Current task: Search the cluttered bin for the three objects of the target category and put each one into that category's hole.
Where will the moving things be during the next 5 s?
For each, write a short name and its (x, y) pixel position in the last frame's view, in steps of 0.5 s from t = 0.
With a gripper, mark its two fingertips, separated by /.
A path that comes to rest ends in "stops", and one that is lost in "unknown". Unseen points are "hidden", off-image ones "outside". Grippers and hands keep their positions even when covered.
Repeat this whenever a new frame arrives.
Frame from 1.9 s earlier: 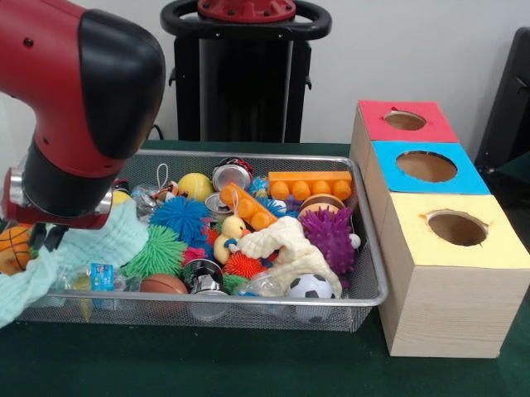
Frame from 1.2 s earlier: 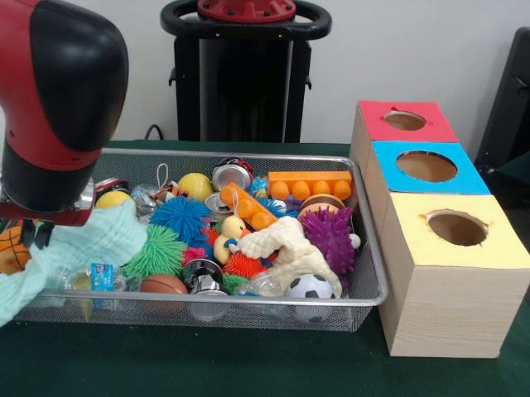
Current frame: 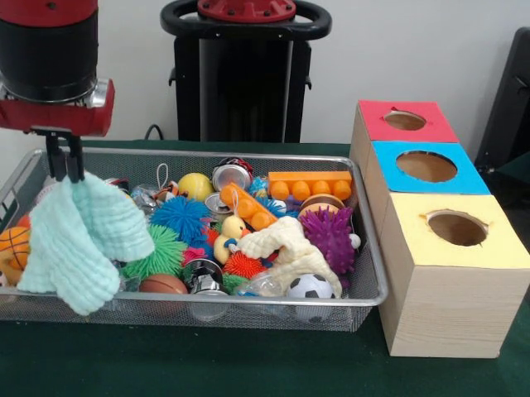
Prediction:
mint green cloth: (84, 239) (116, 214) (150, 189) (188, 170) (202, 177) (215, 181) (218, 198) (214, 220) stops
gripper: (59, 181)/(59, 181) (83, 154)/(83, 154) (129, 119)/(129, 119) (167, 98)/(167, 98) (187, 107)/(187, 107) (202, 120)/(202, 120) (223, 124)/(190, 127) (213, 126)/(180, 127) (165, 122)/(131, 120) (146, 125)/(110, 122) (149, 133)/(114, 130)

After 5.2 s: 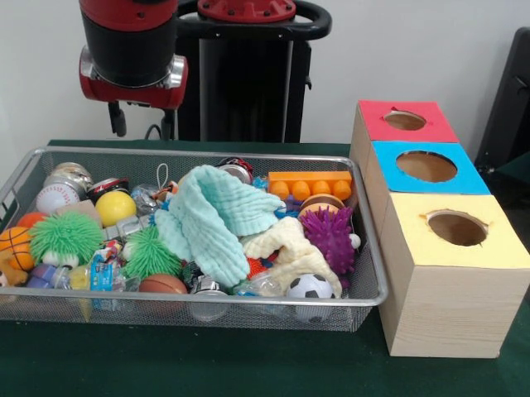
gripper: (154, 138)/(119, 135) (151, 151)/(116, 148) (153, 152)/(117, 148) (170, 159)/(134, 157) (182, 161)/(147, 159) (184, 163)/(149, 162) (180, 169)/(146, 167) (189, 172)/(157, 171) (206, 188)/(175, 188) (222, 204)/(193, 204) (231, 208)/(202, 208)

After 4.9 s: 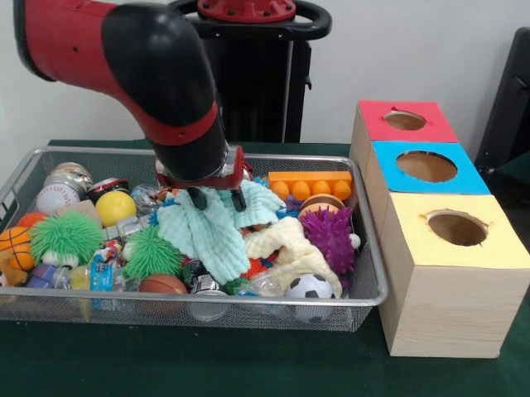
mint green cloth: (216, 221) (216, 221) (213, 219) (210, 218) (188, 211) (164, 208) (146, 211) (140, 212) stops
gripper: (229, 208)/(201, 208) (230, 210)/(201, 210) (206, 207)/(206, 207) (198, 204)/(198, 204) (167, 190)/(167, 190) (141, 184)/(141, 184) (125, 184)/(93, 181) (115, 183)/(82, 179) (138, 192)/(105, 190) (157, 197)/(124, 195) (188, 195)/(157, 192)

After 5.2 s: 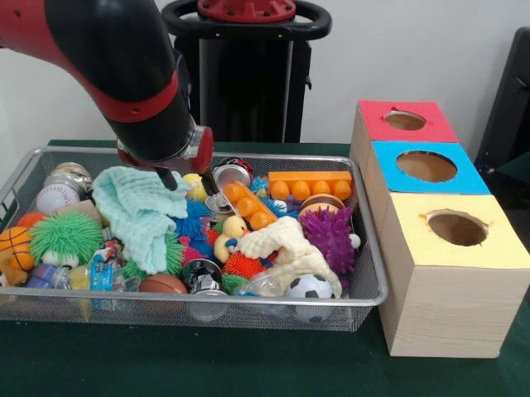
long orange building block: (250, 207) (250, 207) (250, 207) (250, 207) (250, 207) (250, 207) (250, 211) (236, 213) (222, 214) (214, 217) (206, 228)
yellow plush duck: (231, 239) (231, 239) (231, 239) (231, 239) (231, 239) (231, 239) (230, 240) (225, 245) stops
gripper: (201, 191)/(172, 188) (228, 177)/(201, 174) (266, 164)/(241, 160) (271, 175)/(246, 172) (271, 183)/(245, 179) (268, 191)/(242, 187) (263, 196)/(236, 192) (237, 198)/(209, 195) (223, 203)/(194, 200) (210, 205)/(181, 202) (188, 217)/(157, 214)

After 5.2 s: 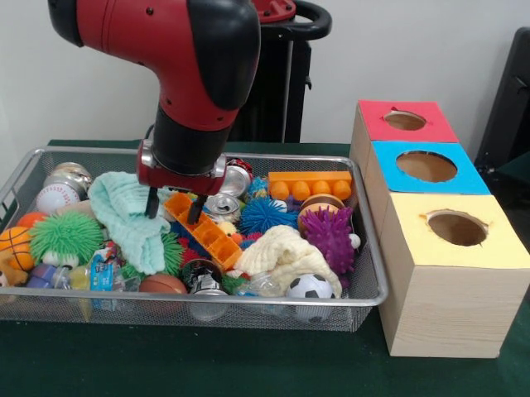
gripper: (181, 219)/(151, 216) (170, 220)/(139, 216) (167, 216)/(135, 212) (195, 192)/(165, 189) (227, 184)/(196, 181) (258, 177)/(229, 174) (279, 175)/(251, 172) (271, 175)/(244, 172) (219, 172)/(192, 169) (160, 169)/(131, 163) (144, 183)/(113, 177)

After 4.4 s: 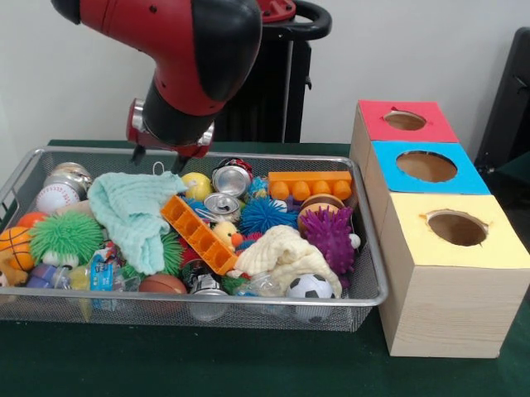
mint green cloth: (134, 215) (134, 215) (134, 215) (134, 215) (134, 215) (135, 216) (137, 219) (138, 219) (140, 218) (149, 211) (176, 198)
gripper: (168, 168)/(139, 162) (146, 179)/(115, 173) (142, 188)/(111, 182) (128, 196)/(96, 189) (125, 215)/(94, 209) (126, 227)/(96, 223) (133, 237)/(103, 233) (132, 235)/(132, 235) (136, 231)/(136, 231) (168, 199)/(168, 199) (214, 162)/(214, 162)

